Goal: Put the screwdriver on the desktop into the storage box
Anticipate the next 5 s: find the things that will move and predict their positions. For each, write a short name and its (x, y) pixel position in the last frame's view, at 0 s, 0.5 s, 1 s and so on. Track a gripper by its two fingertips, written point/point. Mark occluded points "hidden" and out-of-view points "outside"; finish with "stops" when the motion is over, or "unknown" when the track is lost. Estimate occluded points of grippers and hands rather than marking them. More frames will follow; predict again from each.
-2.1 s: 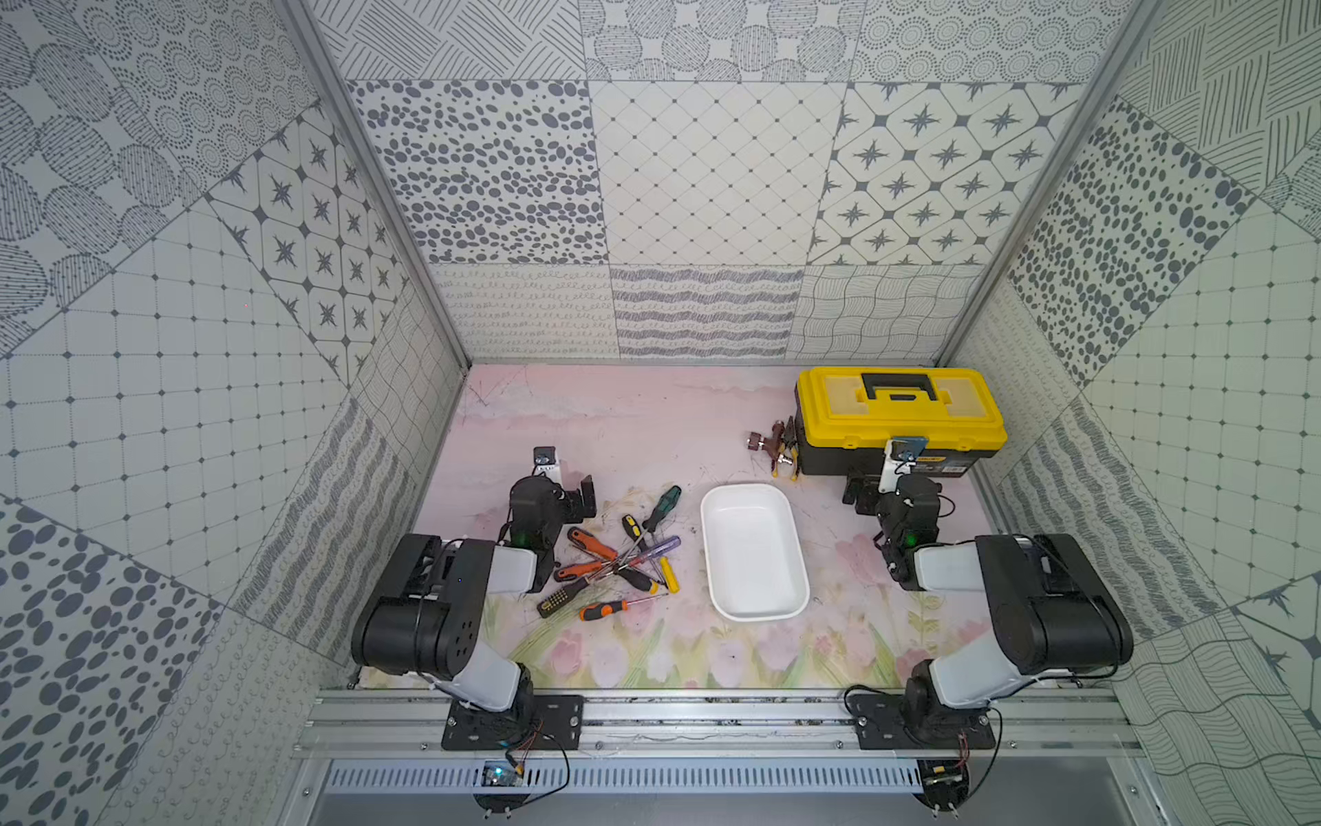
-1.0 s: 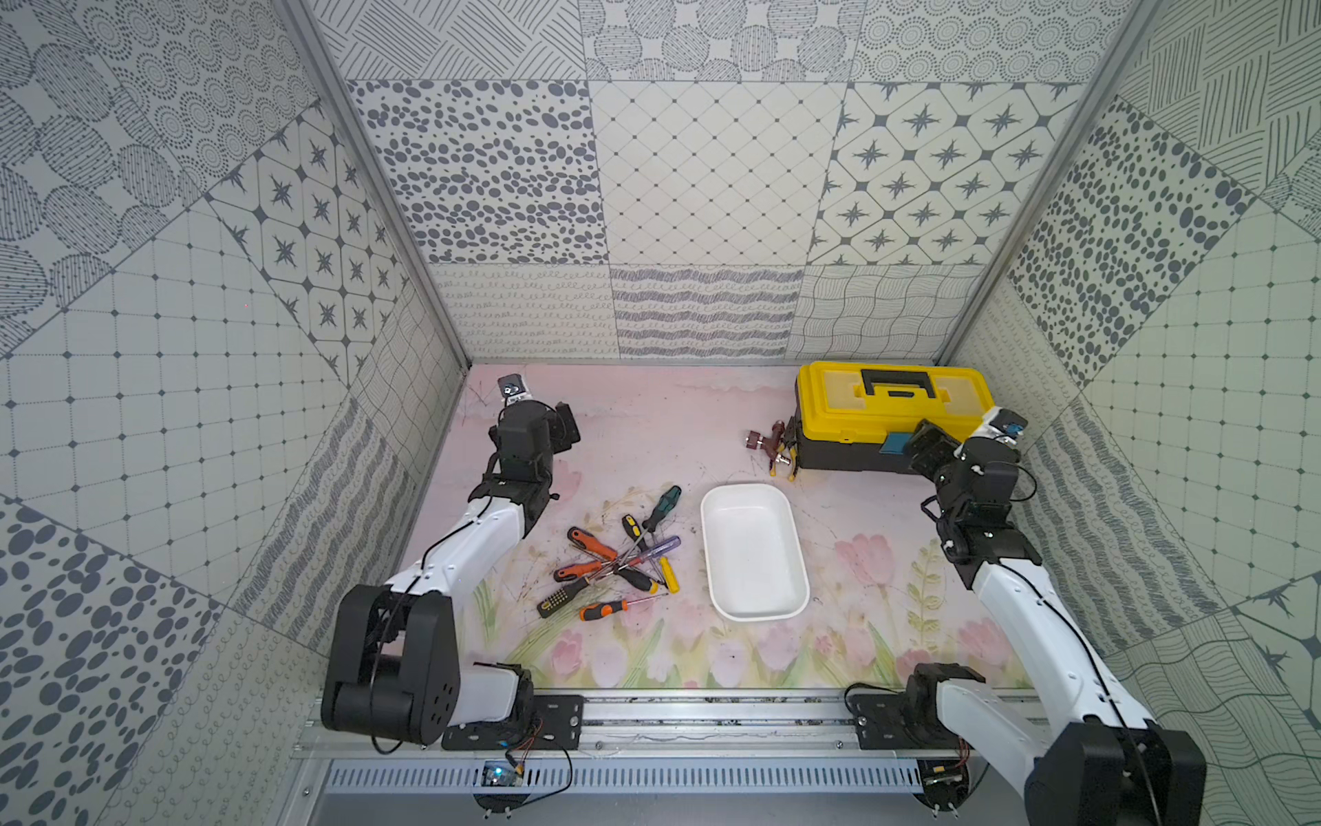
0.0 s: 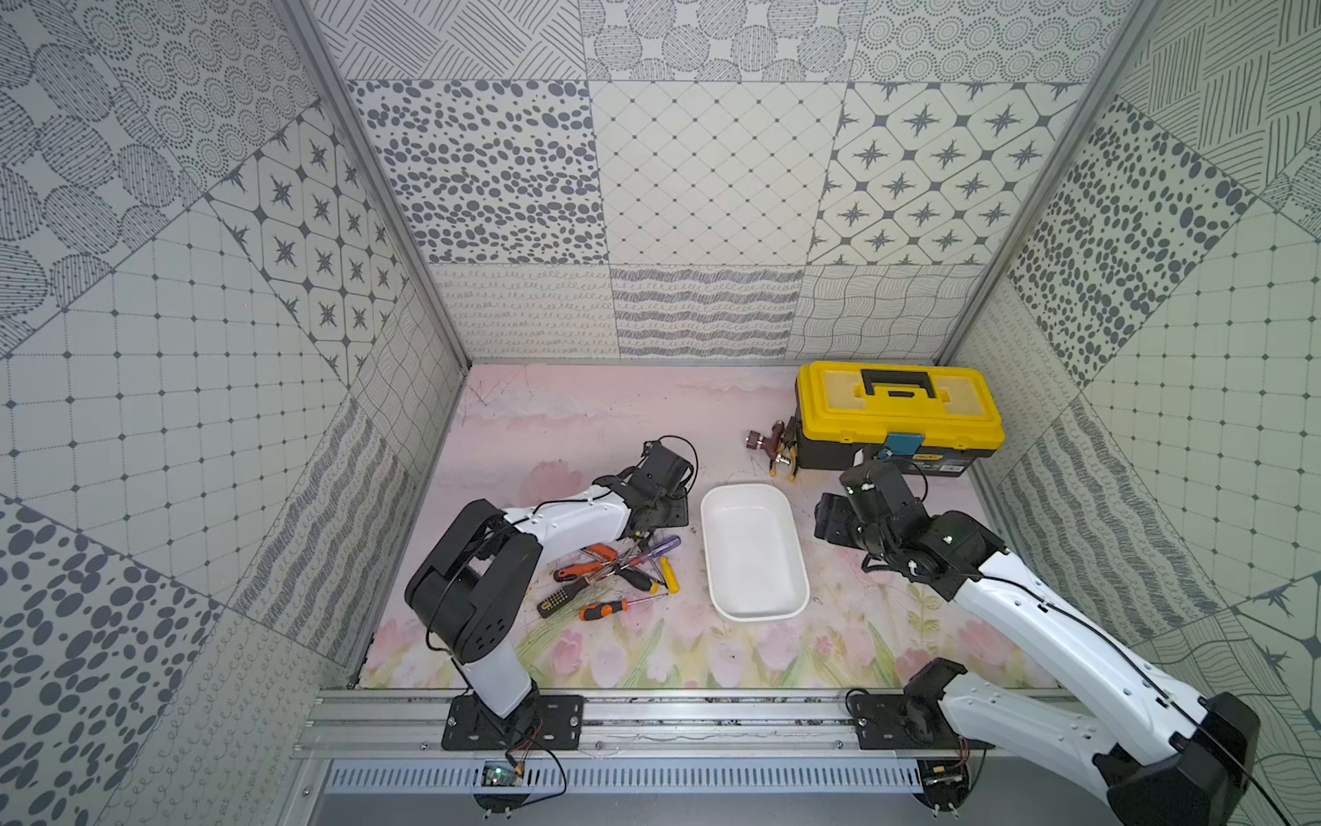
green-handled screwdriver: (650, 525) (651, 520) (652, 498) (671, 496) (685, 495) (693, 491) (702, 495) (713, 509) (719, 513) (723, 515) (740, 527)
left gripper: (658, 525)/(681, 520) (648, 524)/(662, 524) (646, 502)/(658, 502) (679, 477)/(677, 489) (691, 478)/(689, 491) (699, 473)/(697, 486) (714, 468)/(712, 482) (723, 484)/(719, 496) stops
right gripper: (822, 504)/(817, 535) (806, 518)/(806, 551) (751, 529)/(768, 558) (714, 518)/(731, 539) (697, 530)/(710, 544) (690, 530)/(699, 543) (702, 531)/(712, 546) (711, 538)/(722, 553) (717, 532)/(727, 543) (720, 536)/(728, 546) (740, 548)/(746, 557)

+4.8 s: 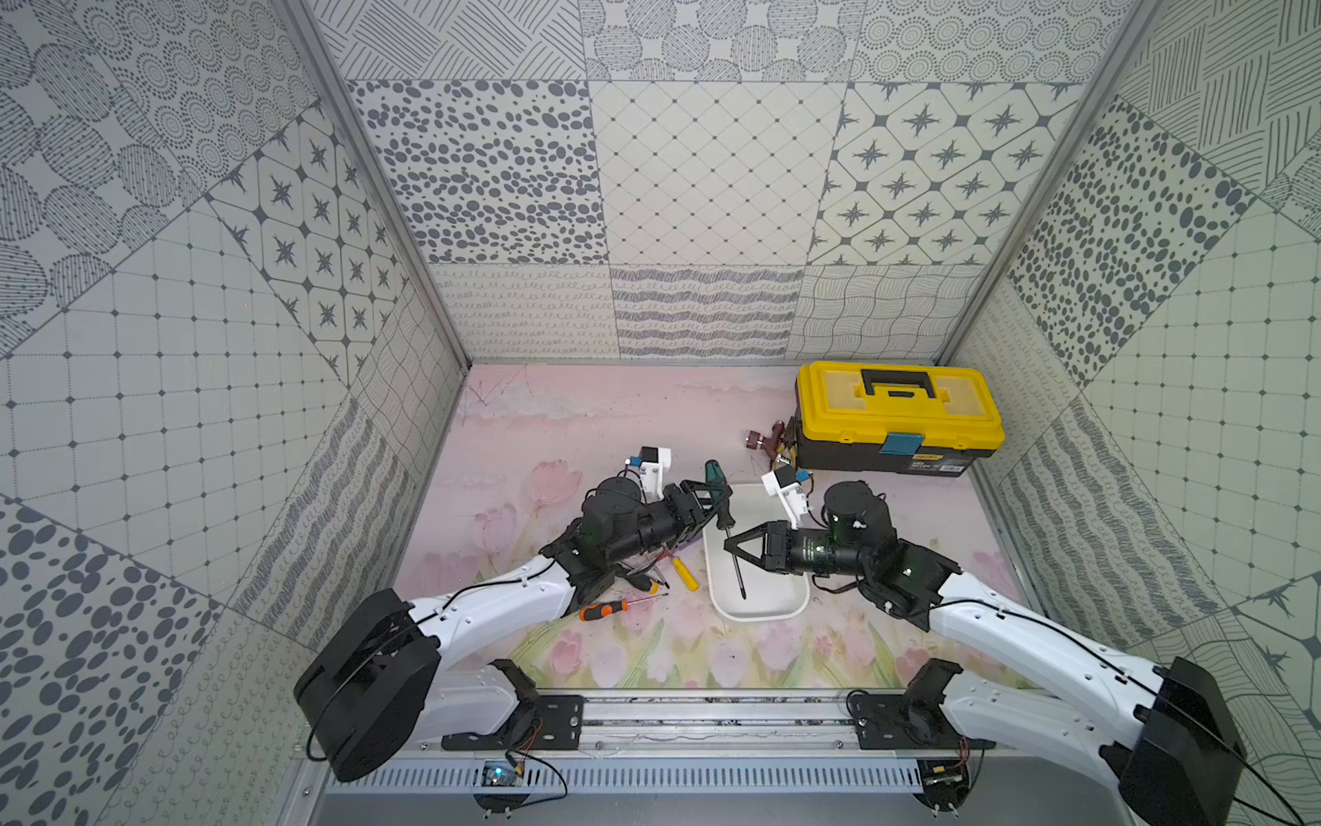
green-handled screwdriver: (724, 518) (764, 539) (772, 549) stops
purple-handled screwdriver: (667, 549) (667, 549) hidden hidden (667, 549) (667, 549) hidden hidden (660, 549) (657, 545) (670, 515)
left gripper: (731, 489)/(724, 502) (720, 496)/(714, 510) (722, 533)/(714, 550) (726, 541)/(717, 558) (698, 533)/(692, 554) (677, 547)/(665, 572) (679, 553)/(669, 576) (681, 548)/(676, 568) (670, 543)/(671, 558) (657, 539)/(665, 548) (677, 510)/(676, 523)
right gripper: (724, 541)/(731, 549) (764, 558)/(768, 568) (764, 558)/(775, 566) (757, 541)/(768, 566) (779, 532)/(789, 564) (753, 537)/(768, 568) (753, 537)/(768, 568) (751, 539)/(766, 570) (749, 541)/(766, 570) (747, 543)/(764, 572) (713, 546)/(732, 572)

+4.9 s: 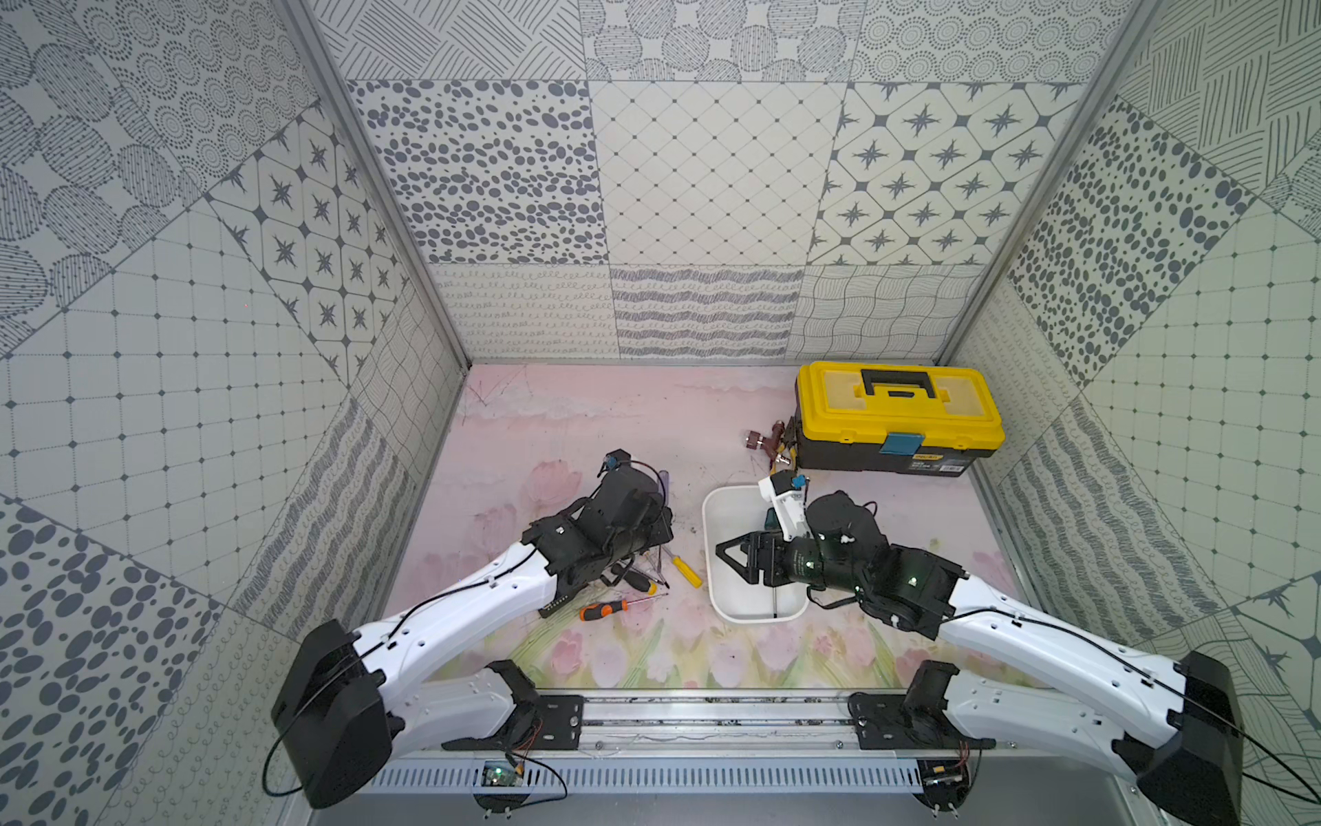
purple-handled screwdriver: (663, 516) (702, 512) (715, 507) (722, 514) (723, 525) (730, 538) (734, 538) (745, 537) (751, 541) (751, 548) (751, 551)
left gripper: (669, 510)/(669, 525) (710, 510)/(704, 518) (721, 504)/(717, 513) (730, 502)/(725, 513) (734, 506)/(727, 517) (740, 516)/(734, 526) (746, 518)/(740, 529) (739, 504)/(729, 518) (694, 525)/(685, 547) (652, 545)/(663, 550) (633, 543)/(655, 535)
right gripper: (716, 545)/(735, 572) (700, 549)/(718, 570) (706, 546)/(720, 565) (717, 555)/(729, 575) (721, 565)/(736, 587) (724, 563)/(738, 579) (728, 559)/(739, 570) (739, 555)/(748, 565) stops

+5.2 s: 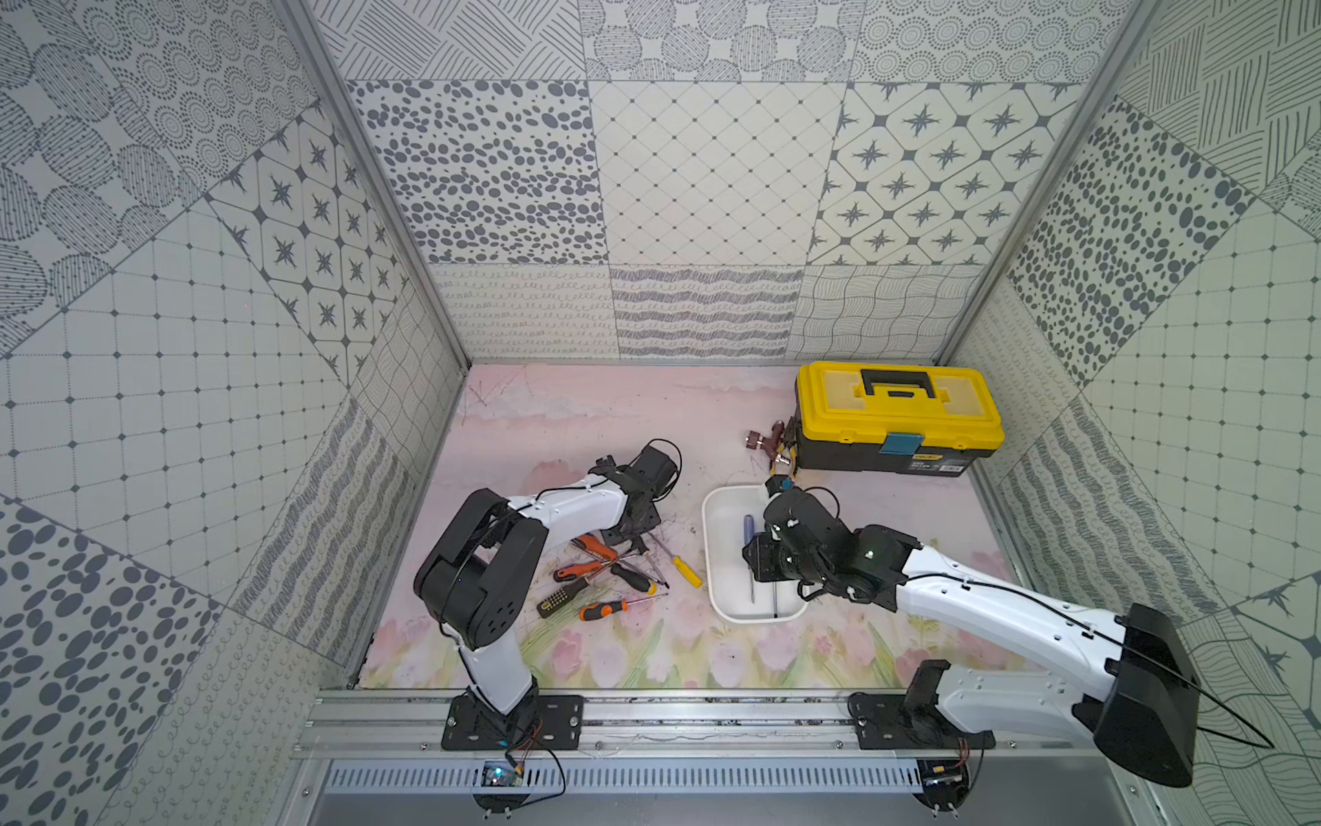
black-handled screwdriver with yellow marking: (640, 541) (638, 541) (644, 537) (659, 530) (703, 530) (723, 534) (734, 536) (749, 535) stops
left gripper: (625, 541)/(648, 533) (625, 533)/(640, 529) (630, 522)/(644, 518) (653, 491)/(655, 509) (705, 486)/(699, 499) (723, 485)/(717, 498) (723, 491)/(717, 505) (719, 499)/(711, 515) (700, 519)/(690, 539) (691, 527)/(683, 550) (688, 530)/(680, 553)
right gripper: (741, 549)/(755, 574) (747, 551)/(762, 576) (747, 551)/(762, 576) (725, 551)/(743, 576) (714, 560)/(730, 580) (716, 560)/(729, 575) (728, 556)/(736, 568) (745, 554)/(753, 564) stops

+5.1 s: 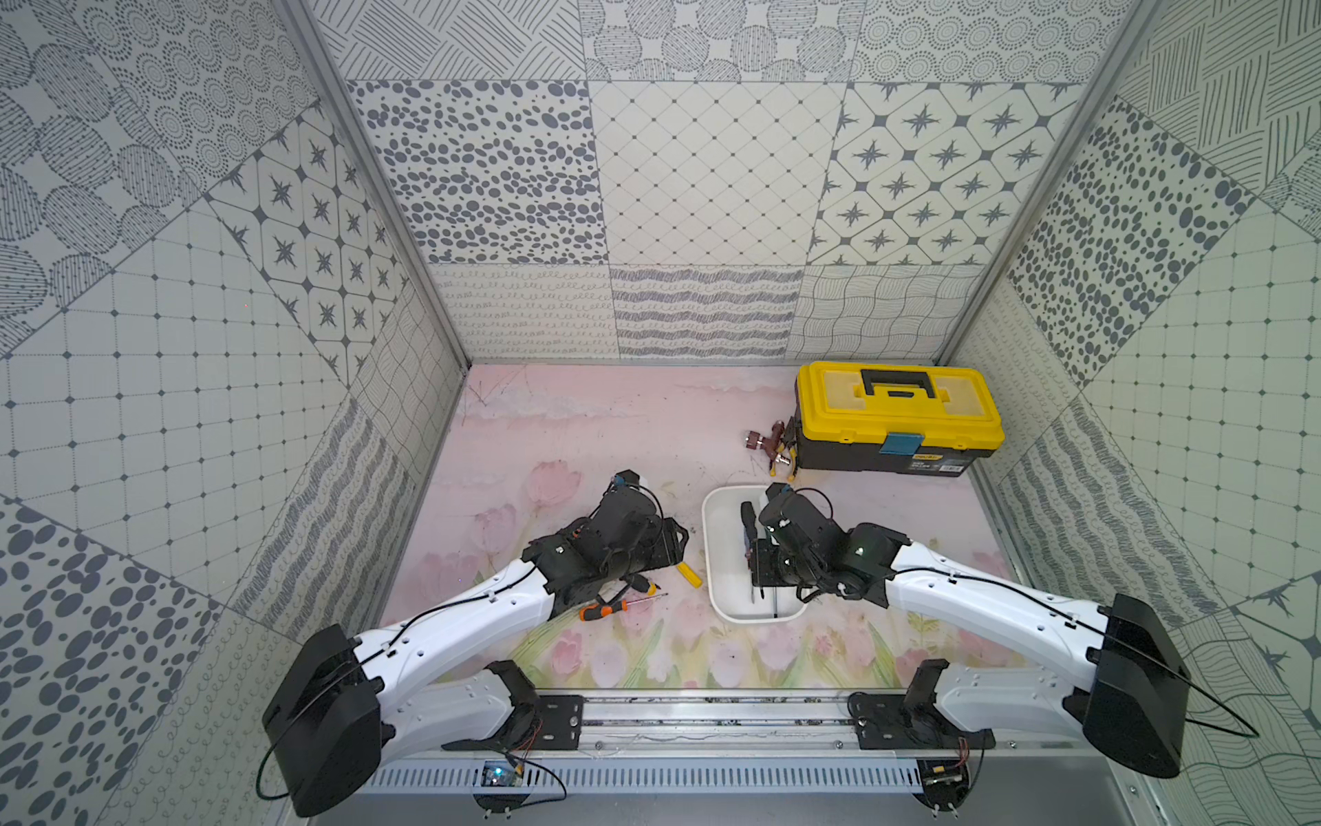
black-handled screwdriver with yellow marking: (751, 541) (739, 545) (718, 566) stops
yellow-handled screwdriver: (677, 562) (677, 562) (677, 562) (677, 562) (677, 562) (677, 562) (677, 562) (681, 562) (675, 545) (673, 522) (702, 527)
left gripper: (687, 531)/(679, 553) (683, 533)/(675, 555) (673, 537)/(667, 560) (642, 545)/(625, 568) (646, 568)/(627, 586) (673, 551)/(650, 570) (683, 553)/(658, 570) (679, 553)/(667, 566) (675, 539)/(667, 551) (678, 518)/(670, 530) (706, 517)/(698, 529)

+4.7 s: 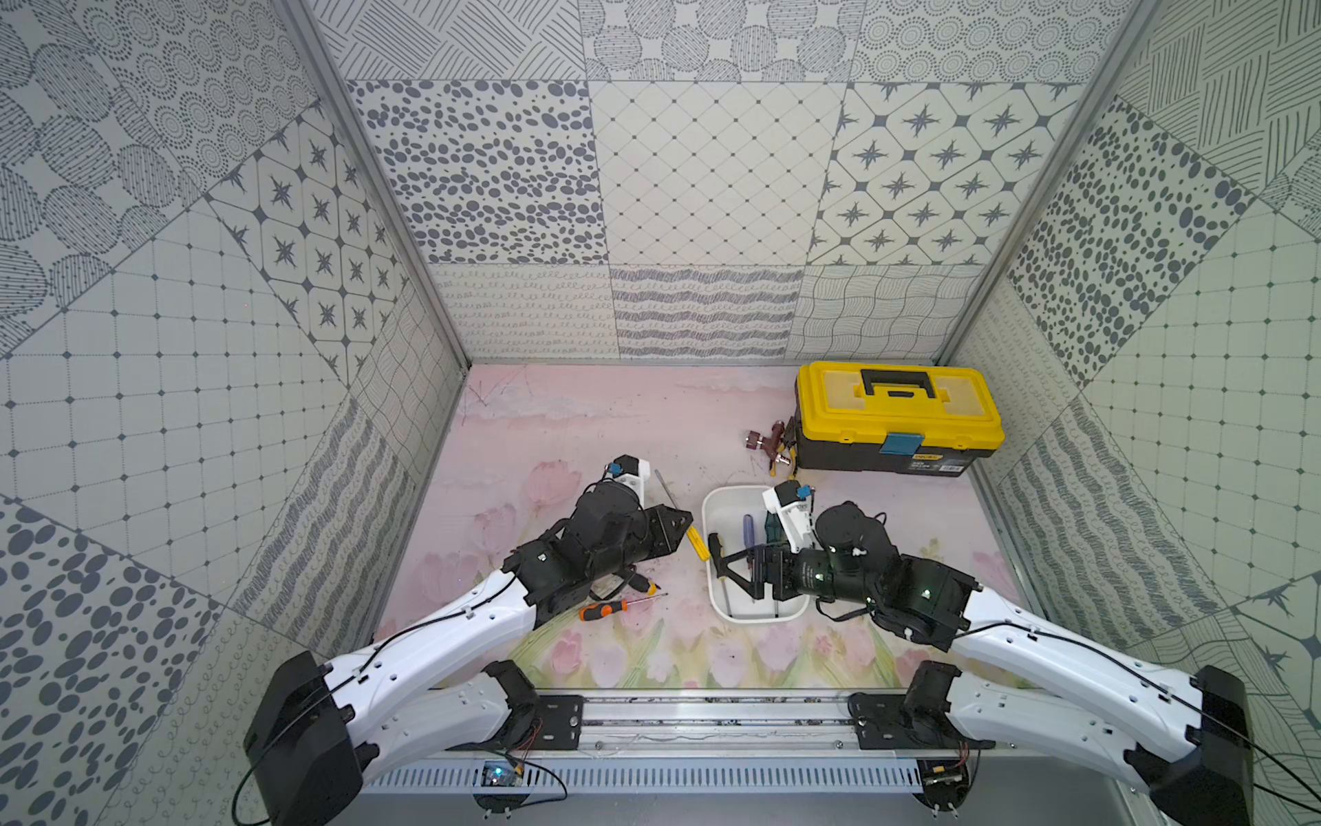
yellow-handled screwdriver: (687, 527) (714, 527) (733, 527) (738, 535) (739, 539) (733, 543) (733, 551) (736, 557) stops
left gripper: (691, 516)/(683, 529) (718, 518)/(711, 529) (738, 523)/(732, 532) (745, 527)/(739, 537) (747, 527)/(741, 538) (744, 535)/(737, 545) (747, 546)/(737, 556) (732, 558)/(719, 569) (694, 572)/(675, 583) (657, 586)/(632, 598) (636, 602)/(609, 613)

